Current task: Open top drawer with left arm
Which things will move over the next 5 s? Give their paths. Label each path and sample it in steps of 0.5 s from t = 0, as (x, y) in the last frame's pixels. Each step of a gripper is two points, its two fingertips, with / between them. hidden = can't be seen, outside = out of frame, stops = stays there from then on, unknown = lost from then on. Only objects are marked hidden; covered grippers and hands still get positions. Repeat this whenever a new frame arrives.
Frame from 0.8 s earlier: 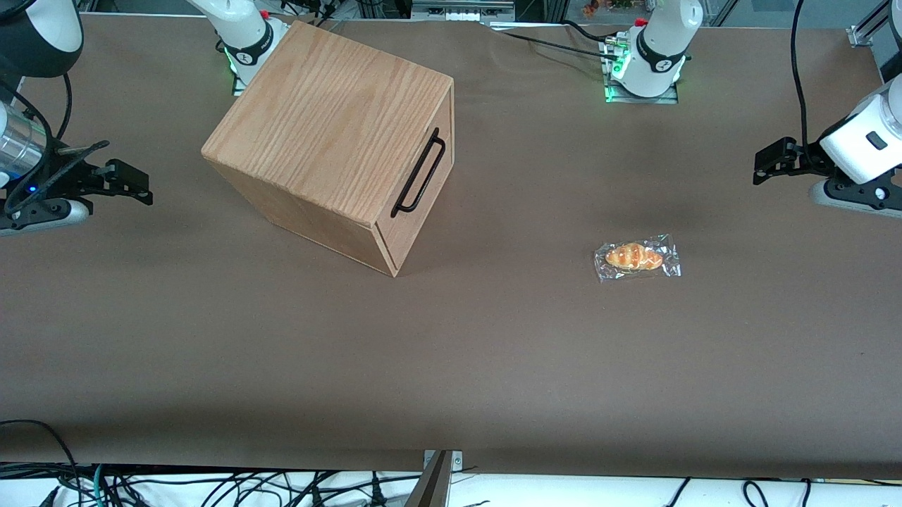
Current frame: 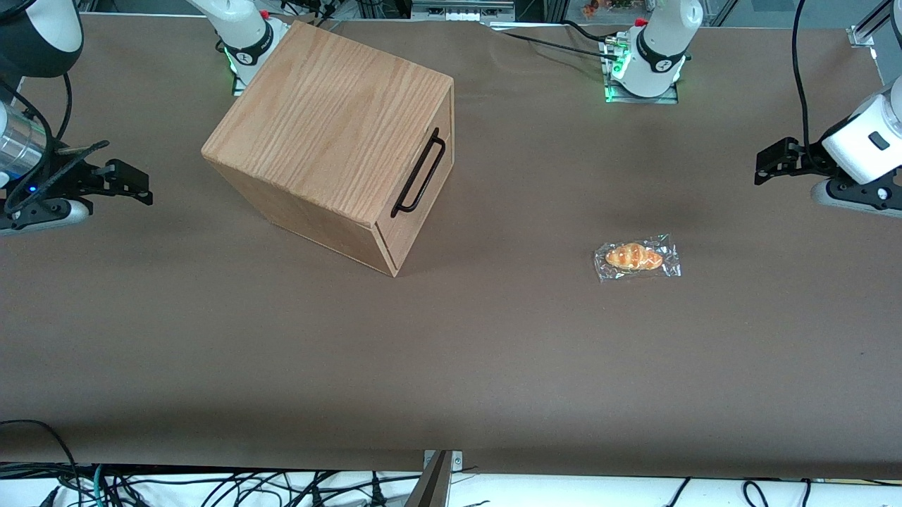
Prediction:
wooden top drawer with black handle: (361, 154) (361, 154) (361, 154) (361, 154) (361, 154) (361, 154) (361, 154) (361, 154) (362, 154) (364, 154) (394, 167)
gripper: (759, 179)/(817, 189) (761, 179)/(819, 188) (761, 179)/(819, 188) (729, 187)/(780, 199) (595, 189)/(633, 208) (487, 188)/(526, 206) (427, 181)/(466, 197) (412, 170)/(450, 187) (415, 180)/(453, 195) (419, 187)/(457, 201) (446, 213)/(484, 225)

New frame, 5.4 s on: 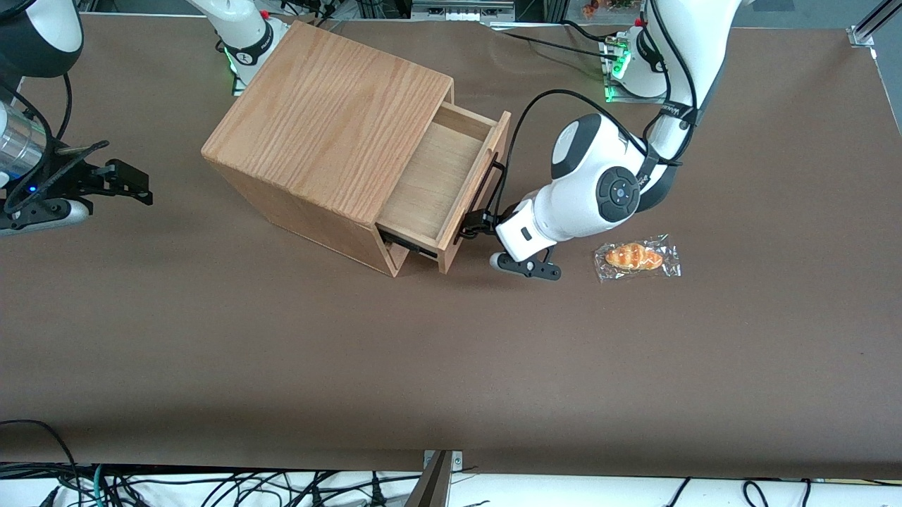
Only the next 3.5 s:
wooden top drawer with black handle: (420, 177) (432, 183) (439, 186) stops
gripper: (467, 231)/(505, 240) (479, 238)/(517, 246) (507, 239)/(546, 247) (569, 255)/(608, 257) (681, 266)/(723, 271) (755, 233)/(806, 241) (779, 168)/(839, 179) (765, 169)/(822, 180)

